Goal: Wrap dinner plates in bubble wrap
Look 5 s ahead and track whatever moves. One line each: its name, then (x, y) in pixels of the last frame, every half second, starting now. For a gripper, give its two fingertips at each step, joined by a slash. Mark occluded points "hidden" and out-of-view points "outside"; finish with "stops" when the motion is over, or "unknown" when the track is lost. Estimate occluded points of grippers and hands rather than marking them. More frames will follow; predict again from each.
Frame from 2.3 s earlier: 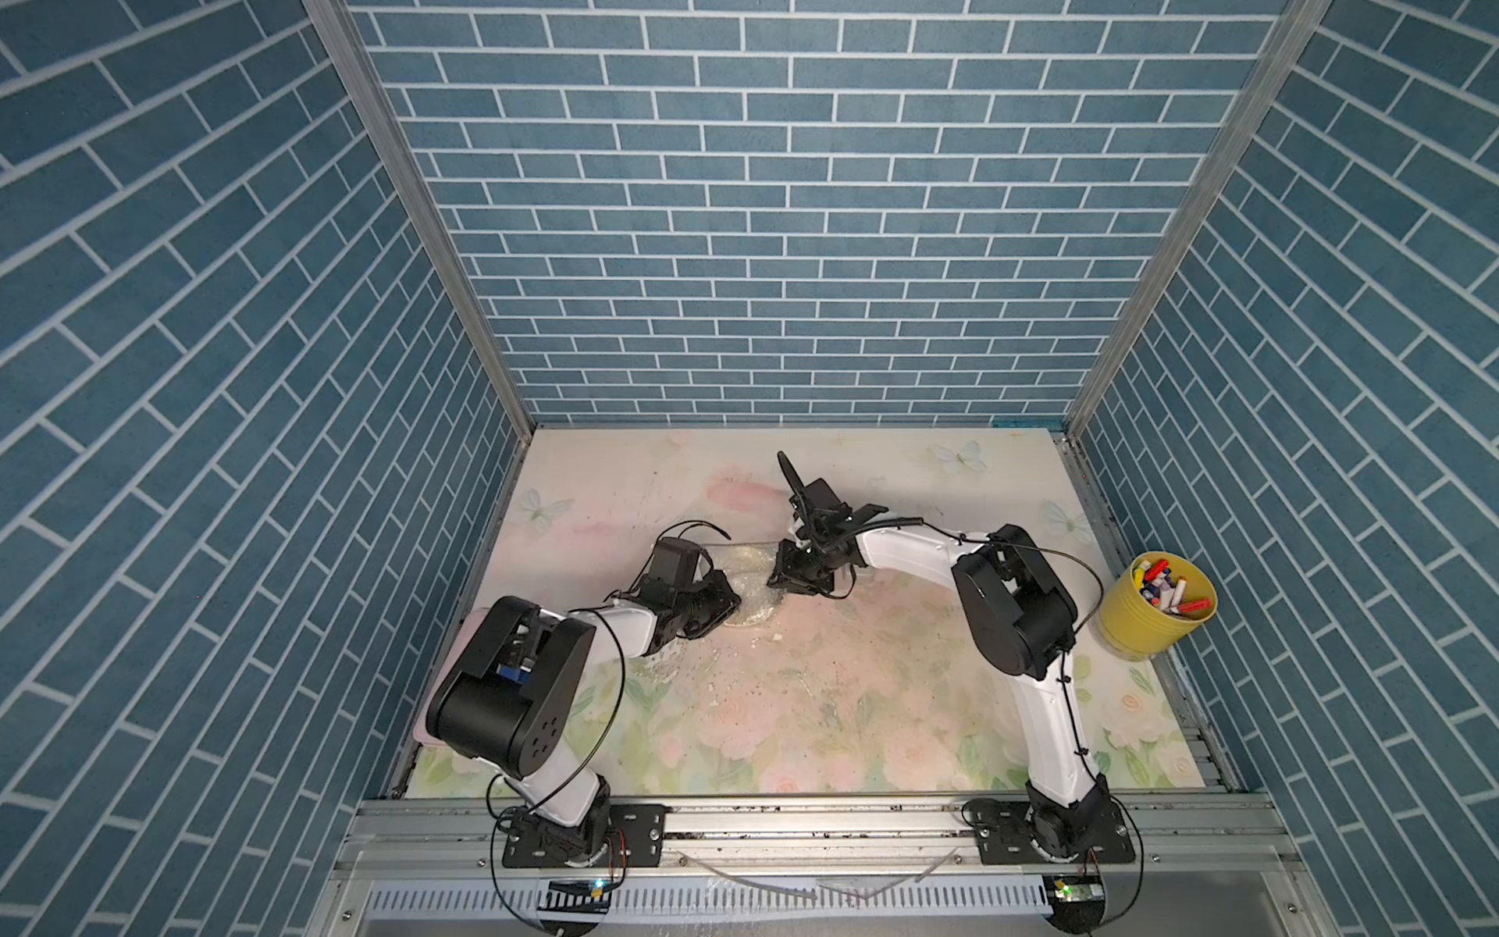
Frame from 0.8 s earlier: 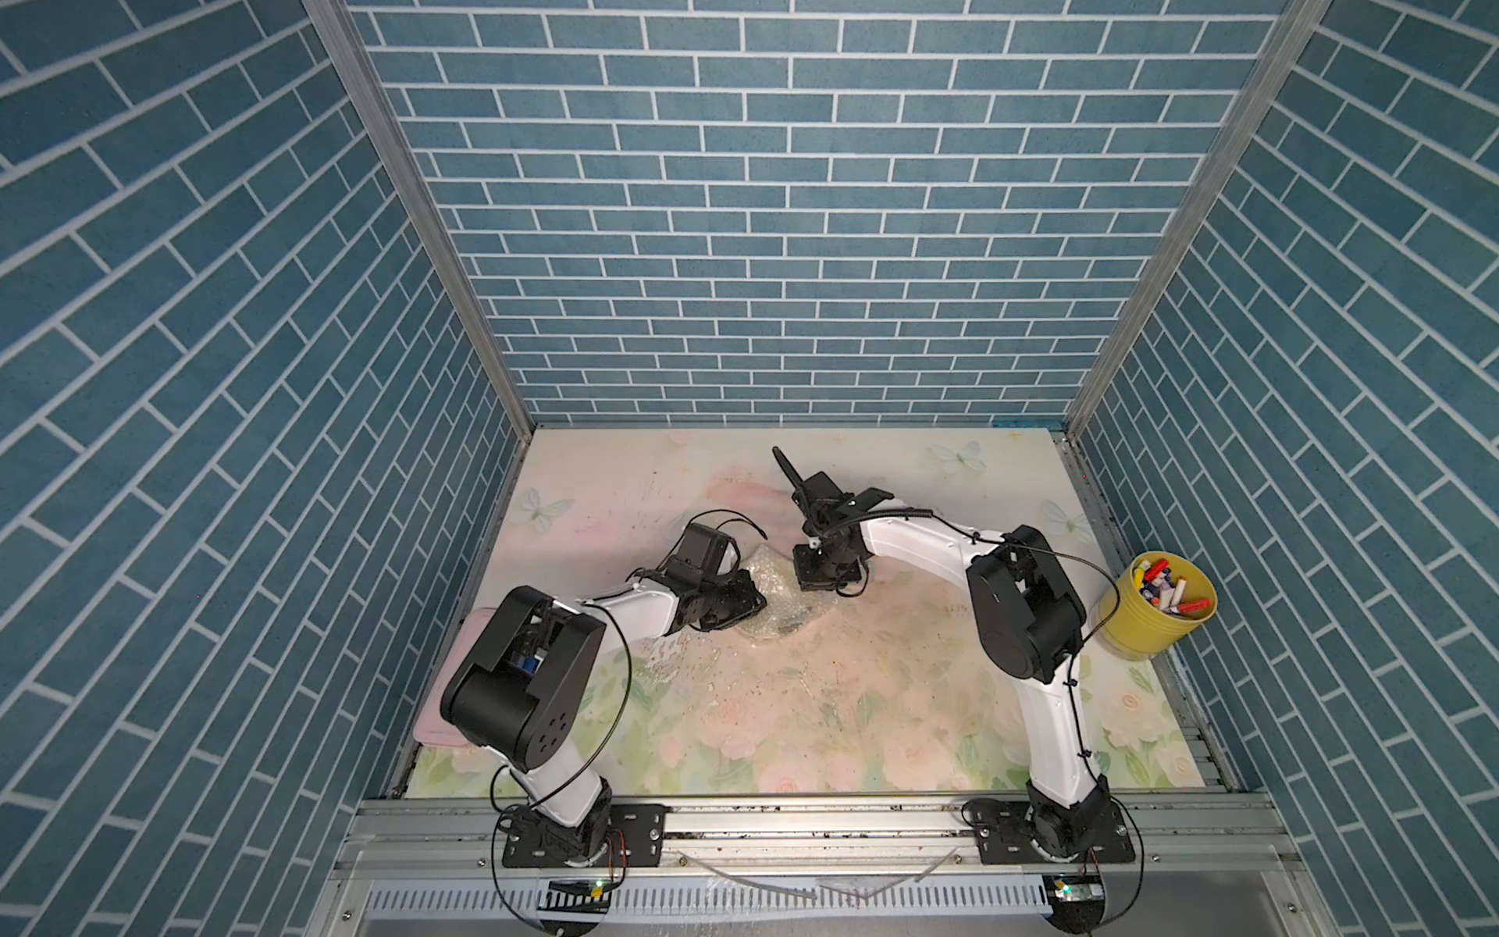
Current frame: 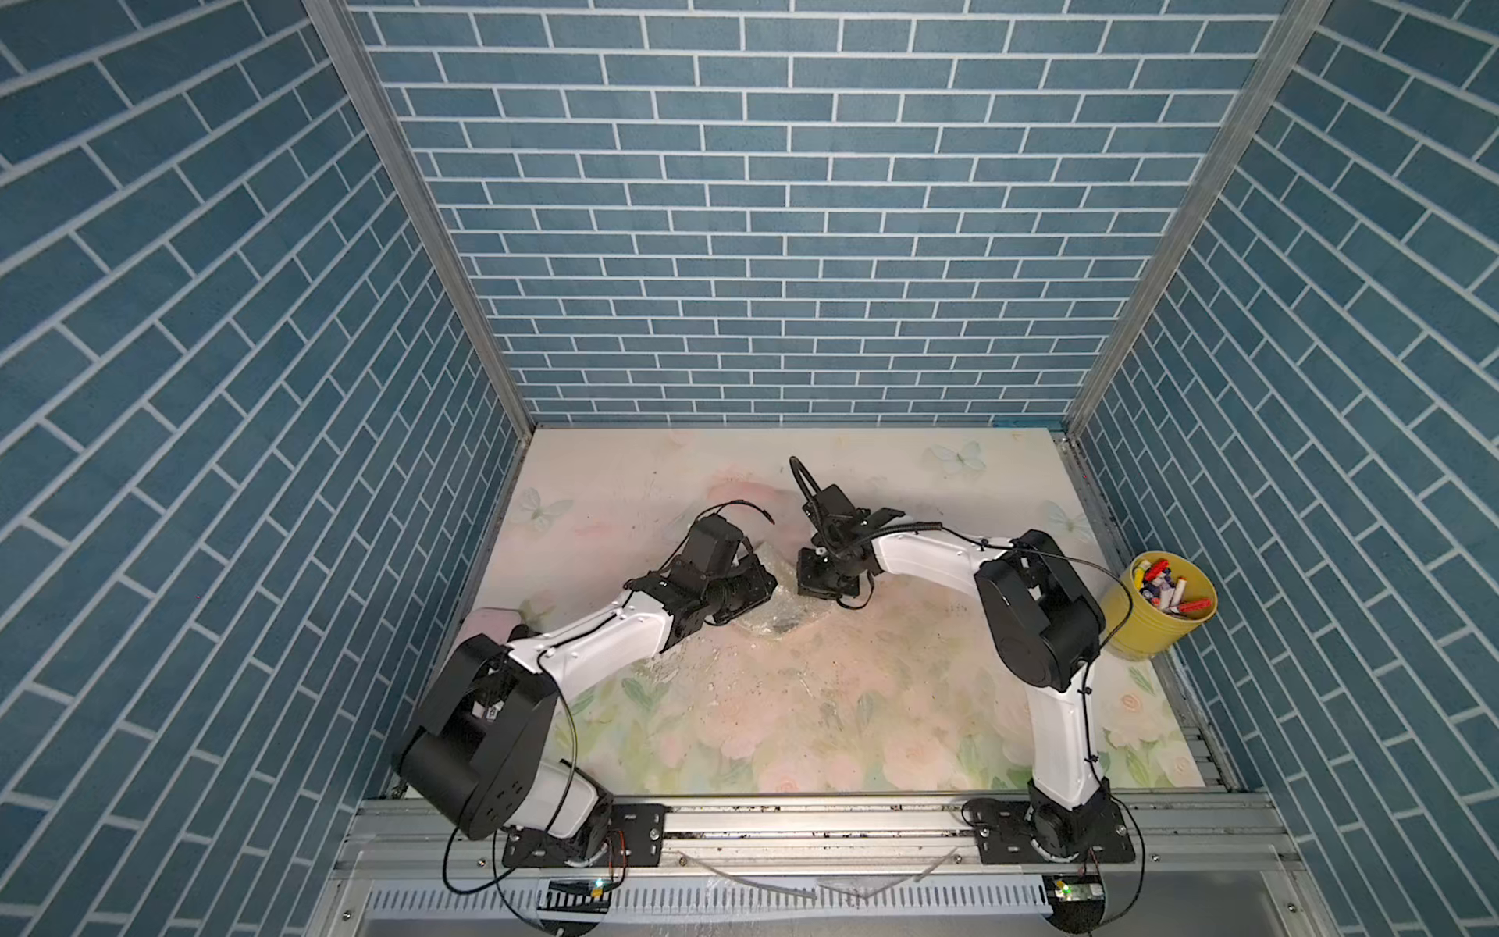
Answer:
robot's right gripper: (799, 593)/(806, 594) (793, 597)/(799, 599) (790, 599)/(801, 602) (837, 530)/(865, 537) (866, 541)/(877, 546) (866, 543)/(874, 548) (860, 544)/(866, 548) stops

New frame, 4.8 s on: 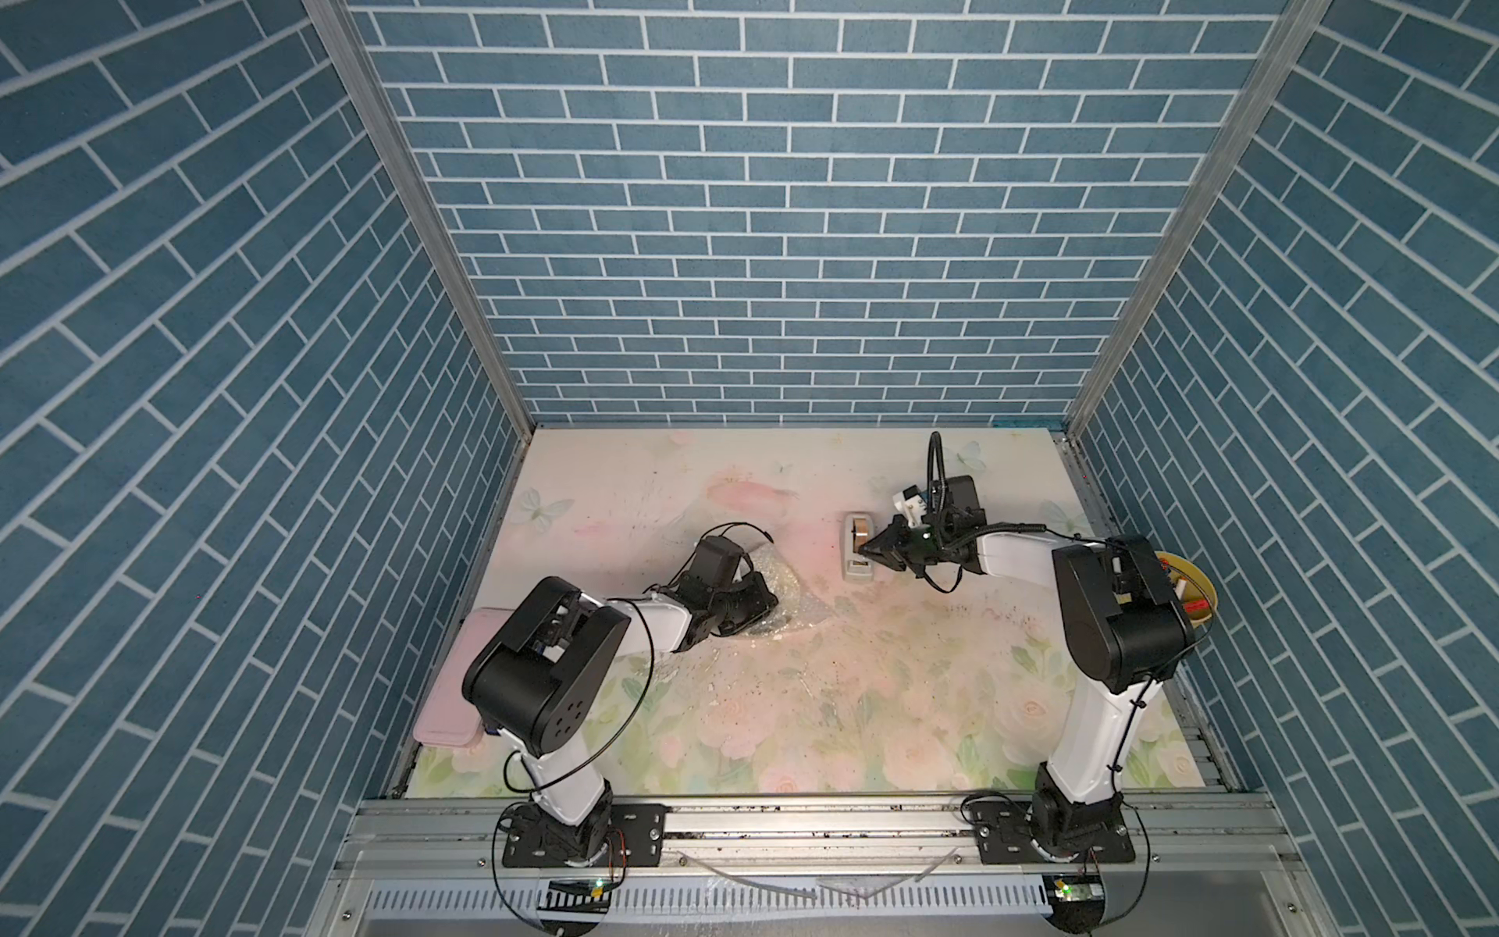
robot's right gripper: (859, 551)/(859, 551) (857, 550)/(857, 550) (856, 548)/(856, 548) (861, 559)/(861, 559) (858, 570)/(858, 570) (860, 585)/(860, 585) (863, 588)/(863, 588) (882, 607)/(882, 607) (851, 599)/(851, 599) (803, 586)/(803, 586) (788, 590)/(788, 590)

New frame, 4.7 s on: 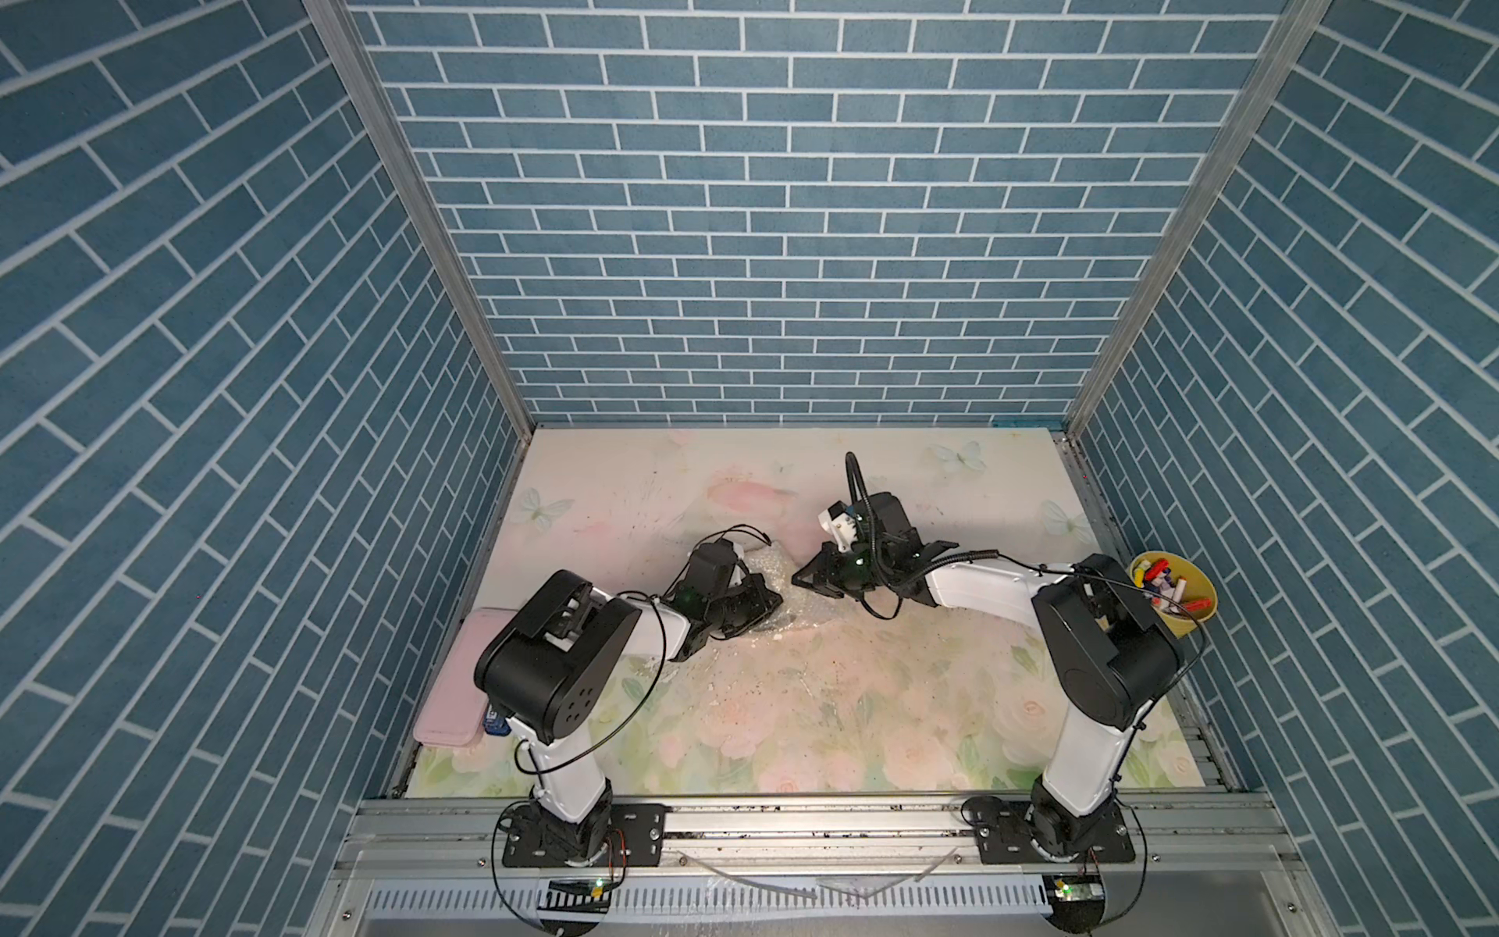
robot's left gripper: (780, 603)/(781, 602) (780, 603)/(781, 602) (780, 603)/(781, 602) (782, 602)/(783, 602) (783, 602)/(783, 602) (783, 602)/(784, 602) (784, 602)/(784, 602) (785, 600)/(785, 600) (785, 600)/(786, 599) (784, 601)/(786, 599) (764, 591)/(800, 571)
robot's right gripper: (792, 580)/(793, 580) (790, 591)/(790, 591) (793, 602)/(793, 602) (775, 590)/(805, 597) (799, 585)/(801, 585) (791, 612)/(791, 612) (794, 600)/(794, 600) (802, 578)/(803, 578) (805, 567)/(805, 567) (795, 612)/(795, 612) (793, 613)/(793, 613)

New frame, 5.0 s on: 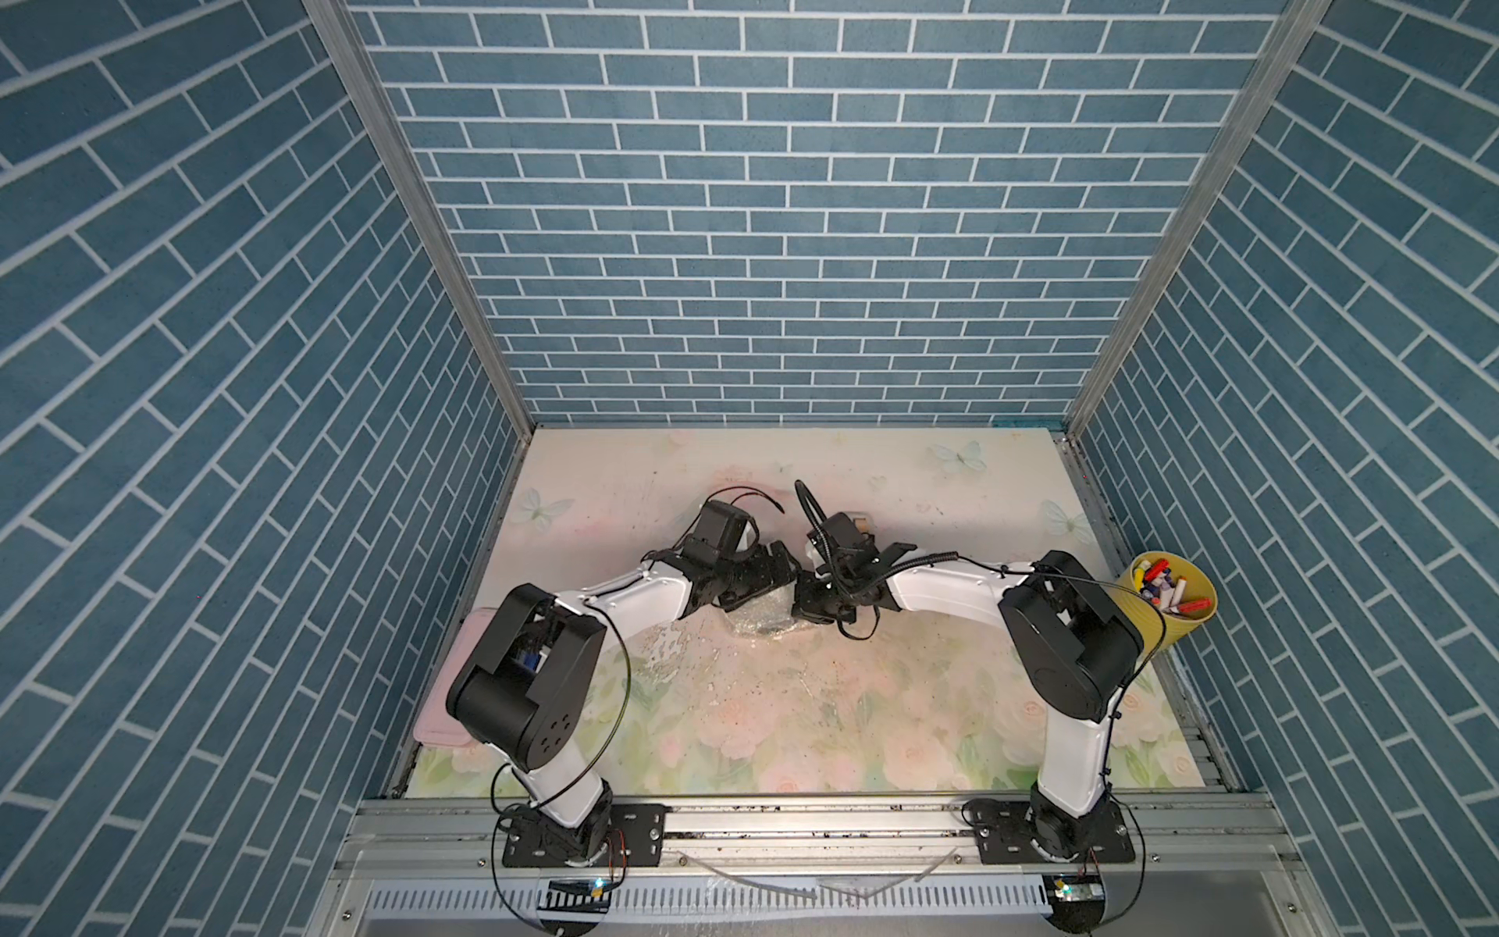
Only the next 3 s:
robot's left gripper: (760, 588)/(800, 567) (718, 565)/(768, 548) (567, 598)/(631, 581) (560, 582)/(618, 571) (583, 549)/(638, 547) (596, 545)/(650, 549) unknown
robot's right gripper: (793, 613)/(793, 613) (778, 573)/(783, 574) (925, 528)/(954, 533) (1030, 566)/(1079, 577) (1002, 564)/(1056, 573) (994, 557)/(1048, 565) unknown

